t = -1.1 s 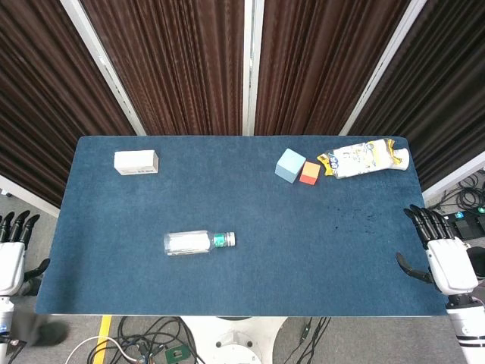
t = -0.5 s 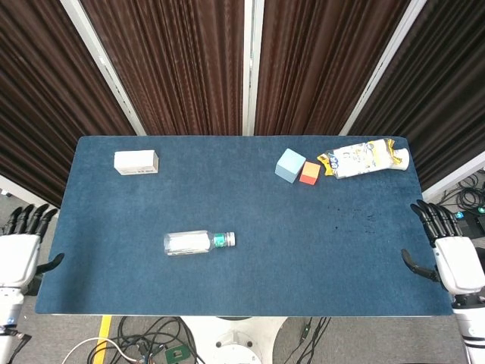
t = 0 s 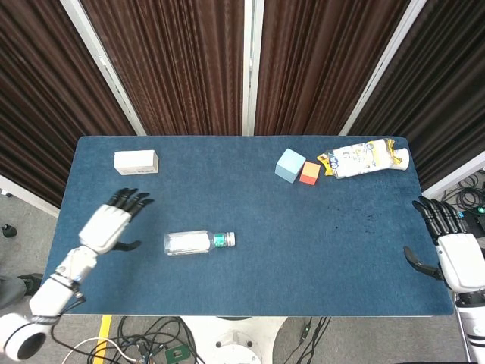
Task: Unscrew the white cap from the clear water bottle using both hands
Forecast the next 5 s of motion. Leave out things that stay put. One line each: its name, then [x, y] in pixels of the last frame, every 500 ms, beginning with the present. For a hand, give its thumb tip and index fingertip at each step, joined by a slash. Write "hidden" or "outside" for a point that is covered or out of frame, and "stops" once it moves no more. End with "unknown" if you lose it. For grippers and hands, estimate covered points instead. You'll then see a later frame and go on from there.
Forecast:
clear water bottle: [197, 242] [197, 242] [197, 242] [197, 242] [207, 239] [218, 238] [225, 240] [228, 240] stops
white bottle cap: [231, 239] [231, 239] [231, 239] [231, 239] [241, 233] [254, 233] [263, 236] [267, 237] stops
left hand: [140, 243]/[153, 200] [170, 252]/[183, 213] [186, 256]/[197, 221] [189, 255]/[195, 228] [199, 253]/[203, 226] [211, 252]/[216, 224] [219, 253]/[225, 225] stops
right hand: [405, 247]/[412, 202] [407, 249]/[415, 203] [406, 250]/[415, 205] [407, 251]/[415, 206] [376, 250]/[371, 207] [321, 254]/[302, 218] [290, 254]/[270, 225] [287, 255]/[268, 227] [285, 257]/[265, 228] [284, 257]/[264, 227] [284, 250]/[265, 222]

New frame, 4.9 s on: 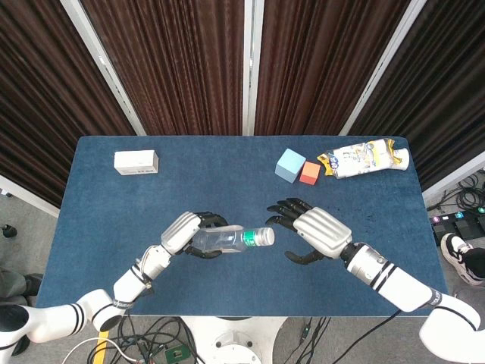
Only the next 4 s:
clear water bottle: [229, 239] [228, 234] [228, 234] [227, 234] [220, 231] [198, 227] [190, 224] stops
white bottle cap: [268, 237] [266, 227] [265, 225] [265, 224] [278, 219] [293, 226] [290, 232] [276, 233] [276, 234]
left hand: [221, 253]/[228, 225] [223, 249]/[226, 221] [223, 250]/[226, 221] [222, 250]/[225, 221] [213, 246]/[216, 218] [185, 243]/[195, 210] [160, 237]/[168, 197] [121, 231]/[120, 190] [58, 236]/[49, 196]
right hand: [286, 253]/[266, 223] [277, 239]/[261, 217] [271, 234]/[258, 214] [269, 233]/[258, 214] [281, 227]/[272, 209] [296, 234]/[287, 217] [294, 239]/[285, 223] [294, 237]/[280, 214] [352, 223]/[346, 186]

